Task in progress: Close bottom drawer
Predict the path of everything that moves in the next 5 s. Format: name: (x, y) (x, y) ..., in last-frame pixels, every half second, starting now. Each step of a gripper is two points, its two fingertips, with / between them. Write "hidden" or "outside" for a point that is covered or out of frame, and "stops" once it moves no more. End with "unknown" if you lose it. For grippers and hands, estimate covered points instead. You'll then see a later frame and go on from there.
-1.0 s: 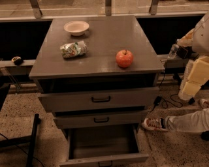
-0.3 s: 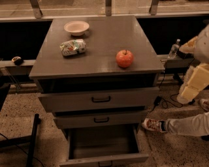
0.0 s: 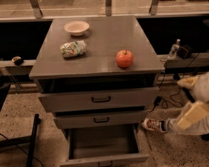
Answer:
white robot gripper with yellow fingers: (177, 83)/(176, 128) (172, 110)/(168, 152) (167, 120)/(160, 159) (161, 121)/(152, 158) (155, 121)/(143, 157) (153, 123)/(140, 158) (144, 129)/(132, 162) (146, 131)/(135, 162) (145, 131)/(134, 161) (138, 141)/(131, 161) (131, 151)/(128, 160)

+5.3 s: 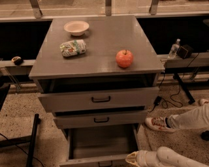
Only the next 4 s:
grey drawer with black handle: (104, 148) (104, 148) (103, 146) (103, 144) (103, 141) (102, 139) (102, 136) (102, 135) (102, 133)
white robot gripper with yellow fingers: (126, 158)/(126, 160) (125, 160)/(125, 162) (124, 158)/(123, 160) (122, 154)/(122, 156) (120, 151)/(120, 153) (118, 148)/(118, 149) (116, 143)/(115, 145) (115, 139)/(114, 140) (115, 135)/(115, 137)

